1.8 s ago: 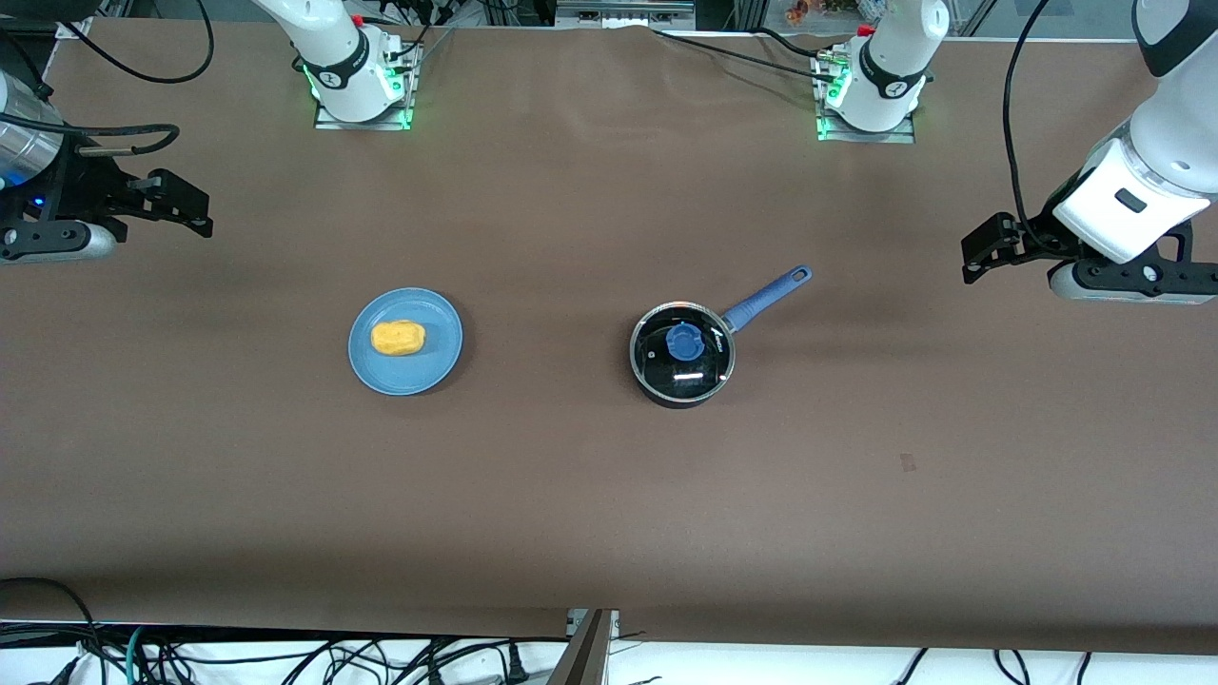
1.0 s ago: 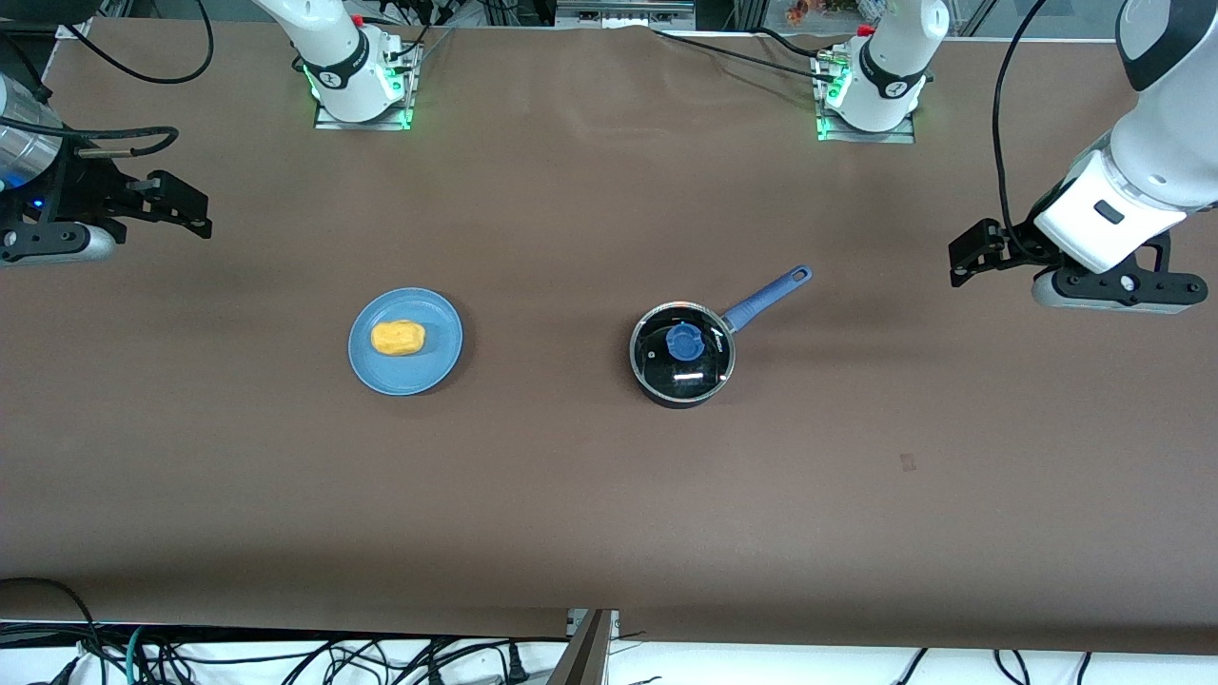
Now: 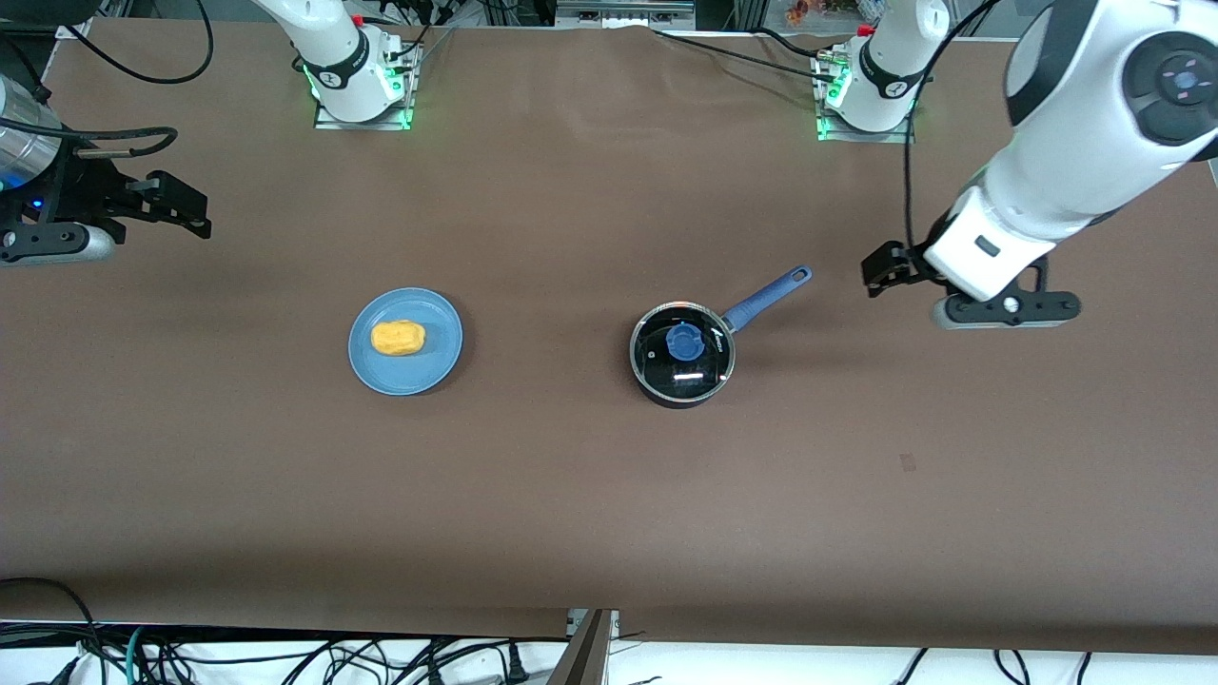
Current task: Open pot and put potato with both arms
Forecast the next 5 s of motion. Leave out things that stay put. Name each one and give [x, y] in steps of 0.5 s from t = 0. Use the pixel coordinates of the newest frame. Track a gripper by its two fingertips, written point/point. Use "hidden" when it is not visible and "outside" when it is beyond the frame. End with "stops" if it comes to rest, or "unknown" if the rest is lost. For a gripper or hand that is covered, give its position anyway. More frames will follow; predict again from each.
robot's left gripper: [869, 291]/[940, 289] [820, 321]/[885, 315] [762, 325]/[822, 313] [723, 337]/[778, 319] [695, 344]/[746, 324] [673, 349]/[721, 327] [666, 353]/[713, 330] [660, 355]/[706, 331] stops
robot's right gripper: [128, 236]/[206, 232] [128, 236]/[206, 232] [128, 236]/[206, 232] [128, 236]/[206, 232] [132, 239]/[209, 235] [182, 283]/[251, 278] [288, 328]/[351, 313] [340, 332]/[394, 307] [354, 338]/[396, 301] [374, 349]/[400, 304] [381, 358]/[398, 310]

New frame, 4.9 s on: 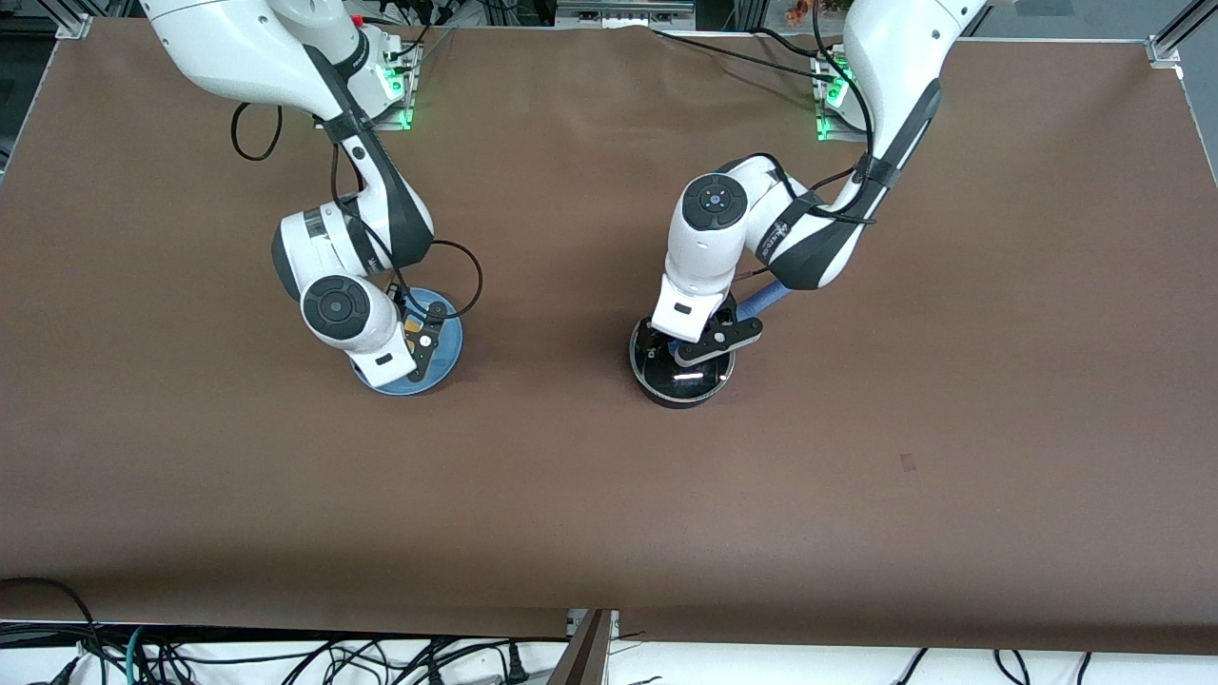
yellow potato: [398, 337] hidden hidden hidden hidden hidden [417, 333] [504, 318] [584, 317] [638, 327] [662, 331]
glass lid with blue knob: [683, 350] [683, 350] [683, 350] [685, 350] [687, 350] [693, 352] [722, 354] [794, 350] [853, 350] [891, 358] [927, 360]
robot's left gripper: [655, 351]/[704, 333] [658, 351]/[702, 335] [662, 350]/[697, 337] [664, 350]/[695, 339] [668, 350]/[695, 341] [673, 353]/[698, 345] [701, 352]/[729, 344] [776, 343]/[806, 337] [842, 345]/[874, 342] [876, 353]/[907, 353] [909, 353]/[937, 355]
robot's right gripper: [380, 358]/[398, 310] [382, 364]/[395, 316] [385, 366]/[395, 318] [389, 363]/[398, 320] [391, 360]/[398, 329] [380, 357]/[394, 327] [398, 343]/[426, 320] [493, 314]/[530, 309] [567, 310]/[601, 318] [634, 313]/[664, 327] [661, 321]/[688, 335]

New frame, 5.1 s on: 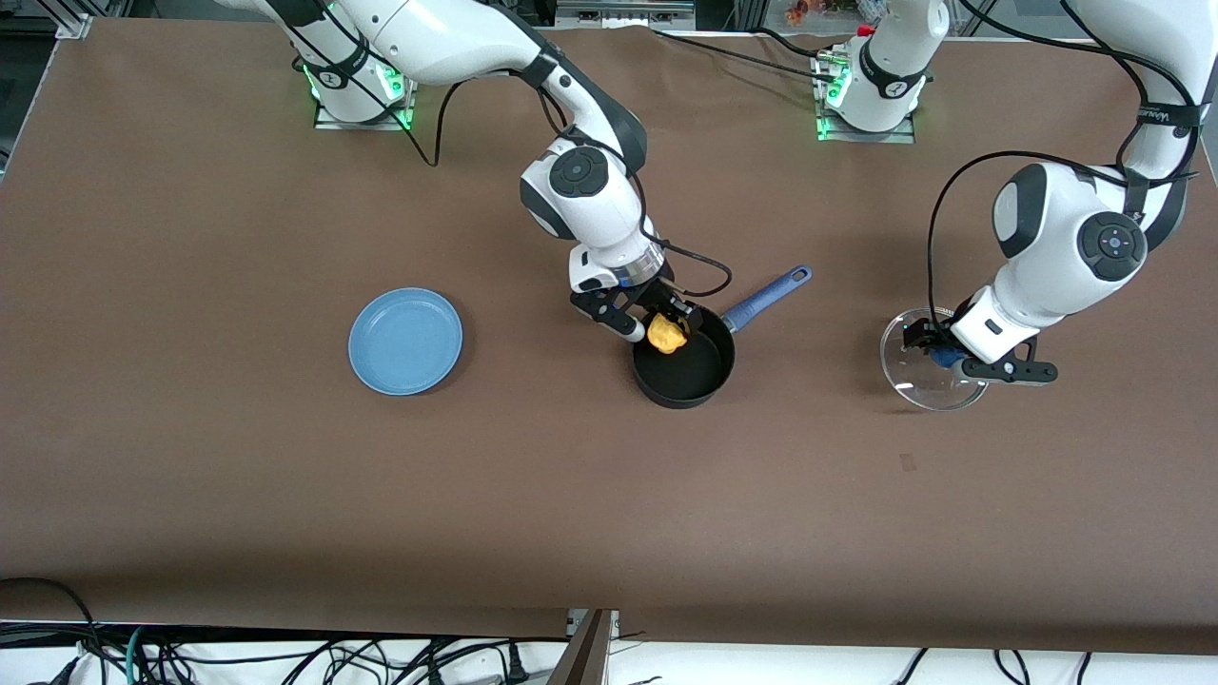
robot's left gripper: [919, 351]/[947, 353] [918, 352]/[945, 353] [907, 355]/[933, 356] [908, 356]/[942, 356] [912, 360]/[954, 360] [950, 366]/[998, 366] [975, 372]/[1027, 373] [984, 363]/[1041, 364] [990, 327]/[1054, 329] [1013, 311]/[1085, 312] [1024, 286]/[1103, 287]
robot's right gripper: [663, 321]/[689, 336] [662, 326]/[688, 341] [666, 321]/[694, 336] [633, 334]/[675, 358] [515, 330]/[570, 346] [348, 319]/[414, 316] [205, 293]/[281, 287] [121, 251]/[202, 248] [102, 256]/[183, 249] stops

